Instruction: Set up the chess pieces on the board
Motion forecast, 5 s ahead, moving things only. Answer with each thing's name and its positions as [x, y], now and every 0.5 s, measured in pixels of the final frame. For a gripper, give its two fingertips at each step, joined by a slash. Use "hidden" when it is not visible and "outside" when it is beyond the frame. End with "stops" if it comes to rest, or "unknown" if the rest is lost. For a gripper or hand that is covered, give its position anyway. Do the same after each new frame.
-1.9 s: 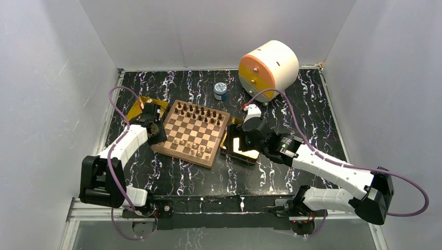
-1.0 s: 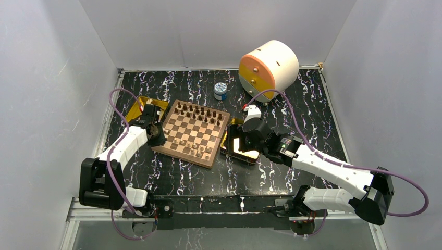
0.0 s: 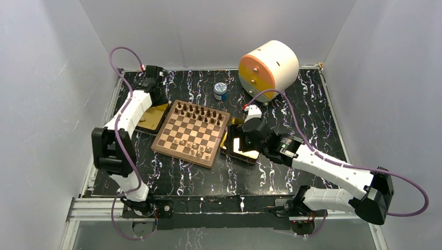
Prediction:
light wooden chess piece: [167, 93] hidden hidden hidden hidden hidden hidden hidden hidden [168, 89] [178, 95]
robot's left gripper: [158, 104]/[163, 103] [165, 97]/[169, 97] [166, 100]/[170, 99] [166, 101]/[171, 101] [166, 100]/[170, 100] [166, 100]/[170, 101] [167, 102]/[170, 102] [168, 103]/[170, 103] [168, 97]/[170, 97] [166, 83]/[168, 83] [180, 89]/[181, 88]
robot's right gripper: [225, 143]/[244, 140] [226, 141]/[245, 138] [226, 141]/[246, 138] [227, 139]/[246, 136] [227, 140]/[247, 136] [226, 139]/[246, 136] [226, 139]/[246, 135] [226, 139]/[246, 135] [226, 138]/[246, 134] [225, 136]/[245, 133] [213, 128]/[230, 126]

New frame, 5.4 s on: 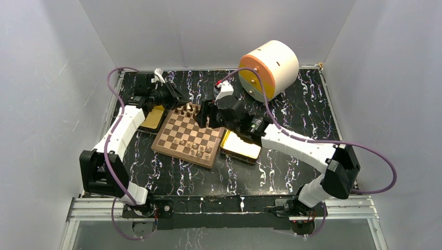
light wooden chess piece: [188, 106] [191, 110] [194, 113] [198, 118] [199, 122] [199, 124] [199, 123] [200, 122] [200, 122] [199, 123] [196, 124]
robot's left gripper: [188, 102]/[190, 100] [192, 105]/[193, 103] [194, 109]/[195, 107] [197, 117]/[198, 115] [197, 122]/[199, 120] [197, 124]/[199, 122] [197, 124]/[200, 120] [199, 121]/[200, 119] [200, 121]/[201, 120] [200, 121]/[201, 120] [194, 122]/[195, 121]
robot's right gripper: [195, 117]/[209, 115] [187, 117]/[200, 114] [194, 115]/[197, 114] [198, 122]/[200, 120] [199, 126]/[201, 124] [200, 123]/[203, 120] [200, 123]/[202, 121] [201, 125]/[204, 122] [201, 125]/[204, 123] [201, 126]/[203, 124] [201, 133]/[214, 122]

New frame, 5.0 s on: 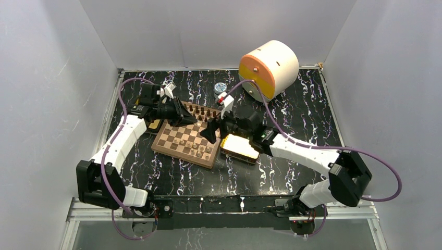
light wooden chess piece: [198, 124] [169, 128] [165, 136] hidden hidden hidden hidden hidden hidden [162, 142] [162, 142]
robot's left gripper: [195, 122]/[197, 121] [163, 125]/[165, 124] [157, 139]/[159, 138] [157, 140]/[159, 139] [157, 140]/[159, 139] [159, 140]/[160, 139] [158, 141]/[161, 140] [159, 140]/[161, 139] [158, 141]/[162, 138] [164, 126]/[169, 124] [161, 115]/[167, 113]
robot's right gripper: [200, 132]/[213, 121] [212, 135]/[226, 125] [217, 133]/[232, 123] [218, 132]/[234, 122] [220, 134]/[236, 124] [221, 134]/[237, 125] [221, 135]/[238, 126] [221, 134]/[237, 126] [221, 134]/[237, 126] [221, 136]/[237, 129] [221, 140]/[238, 134]

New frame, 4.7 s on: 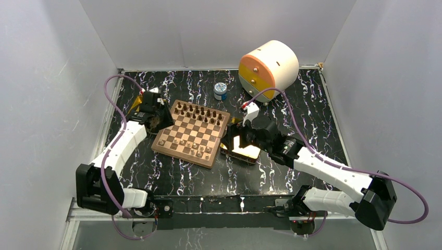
robot's left gripper: [168, 124]/[173, 122] [153, 110]/[157, 109] [143, 108]/[148, 105] [145, 108]/[149, 106] [144, 106]/[148, 105] [146, 105]/[149, 105] [147, 104]/[149, 103] [149, 105]/[150, 104] [147, 105]/[148, 105] [143, 105]/[148, 102] [148, 108]/[152, 106]

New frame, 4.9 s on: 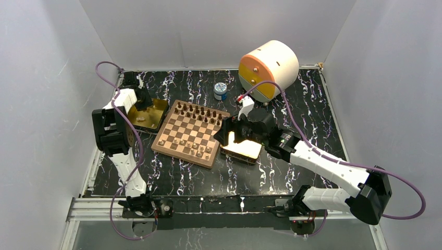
light wooden chess piece: hidden hidden hidden [151, 104] [155, 105] [174, 106] hidden hidden hidden hidden hidden
robot's left gripper: [147, 109]/[152, 107] [148, 106]/[152, 104] [148, 106]/[152, 104] [149, 104]/[151, 103] [148, 108]/[150, 107] [168, 110]/[170, 109] [200, 121]/[201, 120] [205, 127]/[206, 126] [205, 131]/[206, 131] [203, 127]/[205, 127] [200, 123]/[201, 123]
robot's right gripper: [214, 135]/[231, 128] [214, 135]/[231, 128] [214, 134]/[231, 128] [214, 134]/[231, 128] [216, 134]/[232, 126] [220, 129]/[234, 117] [218, 134]/[223, 117] [211, 136]/[211, 118] [208, 131]/[207, 124] [206, 127]/[206, 123] [203, 126]/[204, 123]

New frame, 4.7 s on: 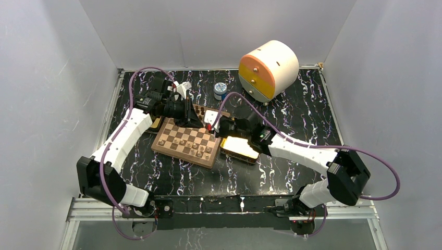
light wooden chess piece: hidden hidden [191, 122] [179, 129] [171, 136] [172, 141] [173, 145] hidden hidden hidden hidden
robot's left gripper: [202, 126]/[203, 125] [199, 123]/[200, 122] [186, 120]/[188, 119] [170, 125]/[172, 124] [168, 132]/[170, 132] [171, 141]/[173, 141] [175, 142]/[177, 142] stops
robot's right gripper: [205, 127]/[206, 124] [202, 129]/[204, 123] [211, 149]/[218, 128] [226, 140]/[240, 125] [227, 143]/[242, 130] stops

